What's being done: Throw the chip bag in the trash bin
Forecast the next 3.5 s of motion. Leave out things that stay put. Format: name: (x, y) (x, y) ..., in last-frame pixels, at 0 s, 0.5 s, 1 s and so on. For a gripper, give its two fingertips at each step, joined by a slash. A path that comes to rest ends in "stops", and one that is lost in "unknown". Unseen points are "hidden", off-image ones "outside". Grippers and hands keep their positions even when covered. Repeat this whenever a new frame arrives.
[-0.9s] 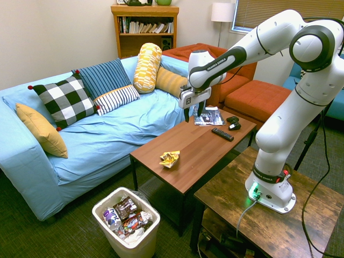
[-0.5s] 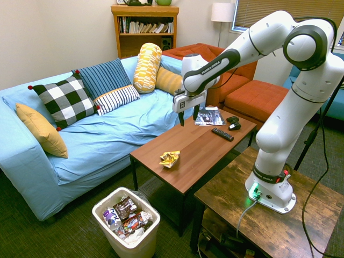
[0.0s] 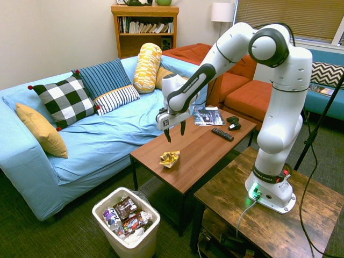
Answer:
crumpled yellow chip bag: (170, 159) (170, 159) (169, 156) (168, 155) (167, 154) (163, 153) (146, 169) (133, 191)
white gripper with black fingers: (170, 142)/(182, 135) (169, 158)/(180, 150) (168, 160)/(178, 153) (169, 160)/(176, 154) (169, 157)/(174, 154) (167, 155)/(169, 154) (148, 172)/(151, 170) (133, 195)/(138, 190)

